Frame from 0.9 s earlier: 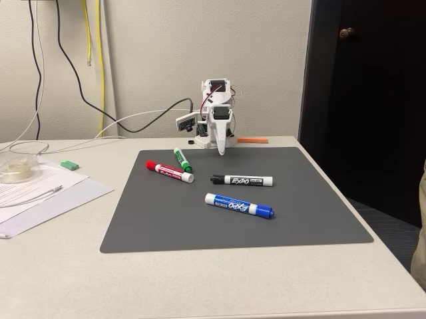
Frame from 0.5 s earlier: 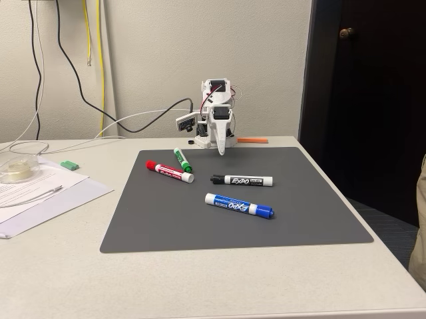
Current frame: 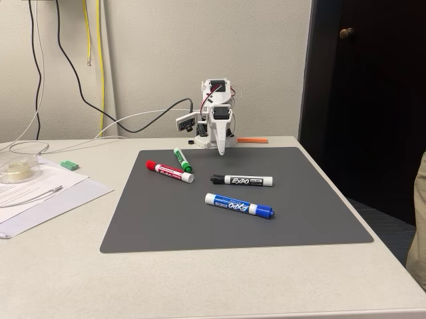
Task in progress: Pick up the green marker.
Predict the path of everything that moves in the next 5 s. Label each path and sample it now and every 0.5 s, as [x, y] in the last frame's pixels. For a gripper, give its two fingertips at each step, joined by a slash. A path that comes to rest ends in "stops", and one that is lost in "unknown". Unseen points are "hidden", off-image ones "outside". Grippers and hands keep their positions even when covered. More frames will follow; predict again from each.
green marker: [183, 161] [183, 161] [183, 161] [183, 161] [183, 161] [183, 161] [183, 161] [183, 161] [184, 160] [184, 157] [194, 153]
white robot gripper: [221, 153]/[222, 155] [210, 145]/[210, 147] [187, 123]/[190, 124] [155, 117]/[158, 118] [153, 136]/[157, 135] [171, 151]/[174, 151] [176, 155]/[191, 155] [176, 163]/[199, 163] [180, 168]/[196, 169] [179, 168]/[188, 168] [189, 161]/[197, 162]

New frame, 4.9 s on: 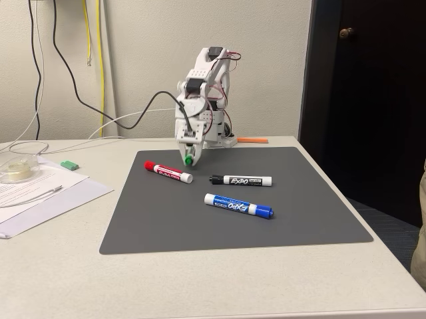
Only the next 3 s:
green marker: [189, 155] [212, 143] [229, 115] [220, 86] [222, 73] [229, 63] [234, 55]
white robot gripper: [185, 165]/[194, 165] [204, 146]/[212, 146] [214, 115]/[219, 110] [202, 90]/[202, 83] [204, 78]/[203, 71] [211, 68]/[210, 61] [216, 60]/[216, 53]

